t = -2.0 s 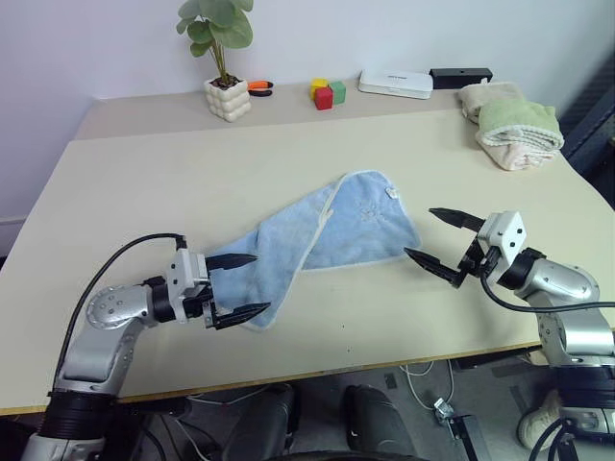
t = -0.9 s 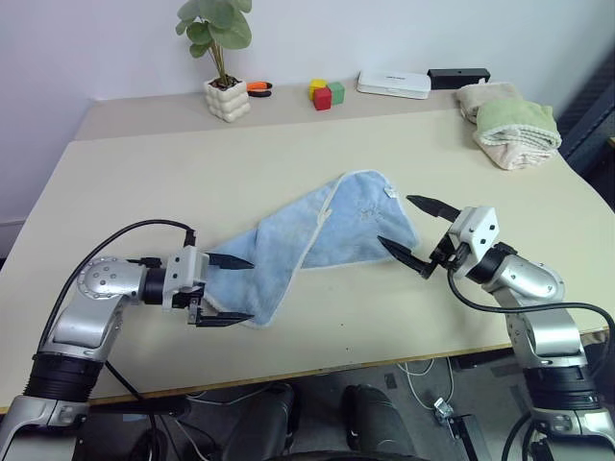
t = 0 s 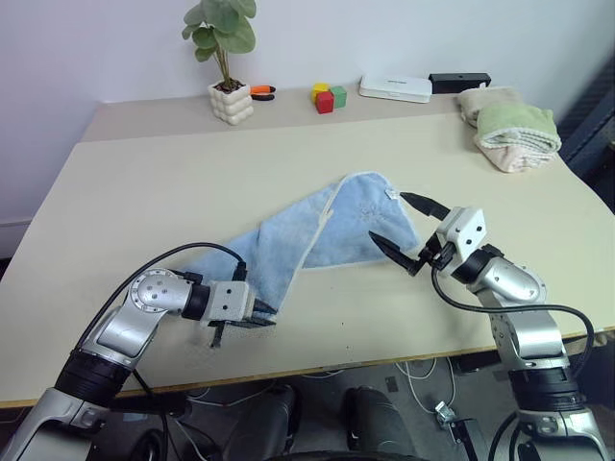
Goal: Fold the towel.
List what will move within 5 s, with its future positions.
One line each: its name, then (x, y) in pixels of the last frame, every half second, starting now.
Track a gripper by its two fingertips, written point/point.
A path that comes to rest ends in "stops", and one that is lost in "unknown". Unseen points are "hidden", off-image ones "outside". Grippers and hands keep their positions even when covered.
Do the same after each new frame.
light blue towel: (309, 240) (311, 234) (311, 232) (311, 231) (307, 237) (323, 265) (327, 271) (326, 271) (319, 231) (302, 131) (298, 175)
left gripper: (278, 311)/(276, 323) (261, 247)/(266, 252) (255, 216)/(259, 221) (255, 213)/(259, 218) (238, 201)/(243, 205) (238, 198)/(244, 202) (241, 201)/(247, 205) (245, 203)/(250, 206) (228, 161)/(234, 165) (184, 58)/(189, 62) (191, 142)/(196, 146)
right gripper: (399, 193)/(368, 231) (393, 198)/(367, 235) (406, 224)/(395, 266) (394, 241)/(393, 249) (399, 275)/(399, 281) (418, 293)/(413, 311) (406, 195)/(388, 238) (436, 223)/(411, 236) (426, 189)/(421, 192) (424, 79)/(419, 82) (411, 164)/(405, 170)

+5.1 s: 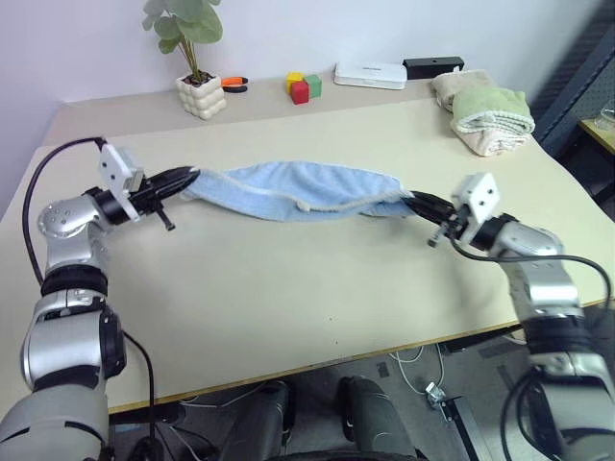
light blue towel: (298, 191) (307, 233) (308, 247) (301, 240) (300, 242) stops
left gripper: (195, 168)/(200, 172) (171, 215)/(177, 219) (164, 236)/(171, 241) (169, 202)/(175, 206) (174, 214)/(182, 217) (178, 216)/(189, 222) (175, 192)/(198, 207) (197, 165)/(203, 167) (239, 212)/(244, 212) (206, 210)/(217, 214) (215, 197)/(231, 225)
right gripper: (408, 191)/(402, 198) (446, 226)/(436, 234) (455, 237)/(444, 245) (436, 212)/(426, 219) (419, 207)/(412, 214) (413, 203)/(403, 214) (414, 188)/(395, 213) (400, 167)/(394, 170) (391, 215)/(384, 217) (426, 218)/(413, 219) (433, 235)/(429, 237)

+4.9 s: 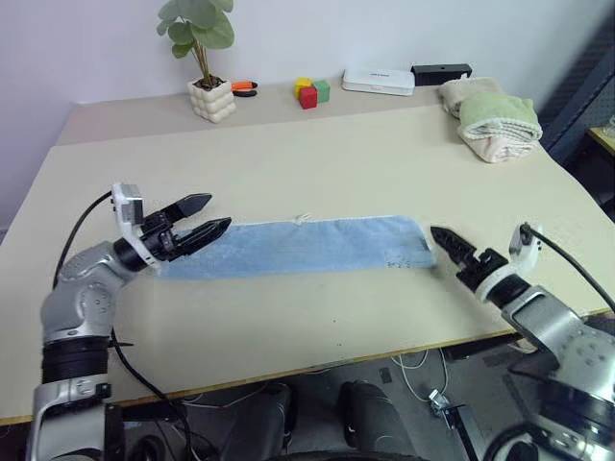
light blue towel: (297, 246) (296, 246) (295, 246) (300, 245) (309, 245) (310, 244) (303, 247) (297, 249) stops
left gripper: (212, 195)/(232, 218) (218, 203)/(231, 232) (222, 211)/(232, 240) (223, 212)/(232, 241) (224, 208)/(234, 238) (225, 206)/(236, 236) (224, 207)/(236, 237) (225, 207)/(237, 237) (226, 207)/(238, 236) (231, 227)/(246, 242) (224, 236)/(236, 245)
right gripper: (433, 227)/(430, 229) (431, 236)/(426, 238) (427, 236)/(423, 238) (416, 233)/(411, 236) (390, 225)/(385, 230) (351, 224)/(344, 235) (321, 232)/(308, 256) (299, 180)/(275, 215) (325, 222)/(320, 226) (317, 234)/(305, 256) (332, 218)/(318, 249)

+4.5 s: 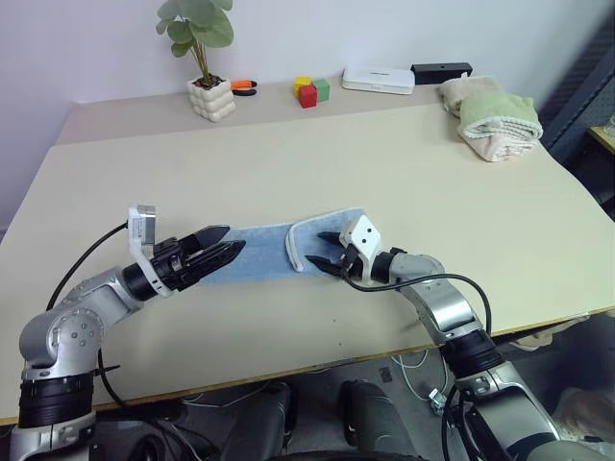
light blue towel: (293, 249) (295, 248) (298, 247) (302, 246) (313, 242) (345, 233) (355, 237) (358, 238) (361, 240) (358, 242) (354, 240)
left gripper: (231, 227)/(246, 242) (224, 236)/(236, 245) (217, 244)/(226, 247) (222, 241)/(228, 240) (243, 221)/(247, 223) (348, 213)/(352, 216) (378, 214)/(382, 217) (364, 192)/(368, 195) (350, 171)/(354, 173) (342, 201)/(346, 203) (323, 200)/(328, 202)
right gripper: (317, 234)/(305, 256) (332, 218)/(318, 249) (347, 203)/(331, 241) (366, 194)/(349, 236) (411, 204)/(393, 246) (440, 198)/(416, 242) (436, 190)/(412, 226) (416, 183)/(395, 204) (395, 175)/(379, 182) (387, 211)/(377, 212) (396, 216)/(377, 218)

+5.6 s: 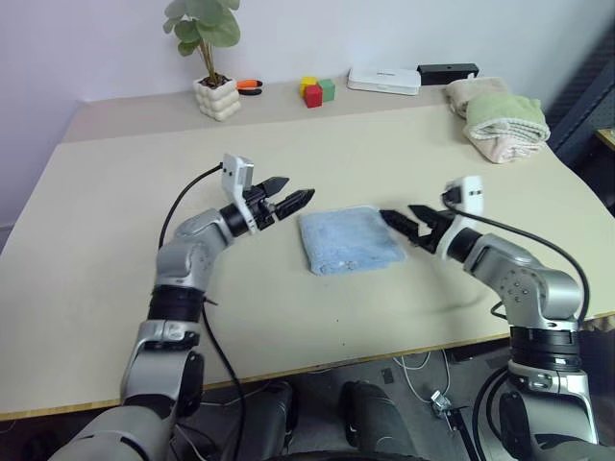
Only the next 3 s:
light blue towel: (350, 240) (337, 241) (391, 217) (476, 192) (503, 217) (509, 223) (510, 226)
left gripper: (289, 179)/(315, 189) (259, 214)/(270, 245) (259, 213)/(269, 245) (268, 204)/(279, 235) (276, 206)/(286, 240) (287, 205)/(298, 239) (288, 214)/(300, 249)
right gripper: (408, 206)/(379, 210) (362, 237)/(347, 241) (402, 220)/(396, 220) (486, 197)/(481, 193) (504, 221)/(499, 210) (525, 236)/(521, 213) (529, 199)/(504, 189)

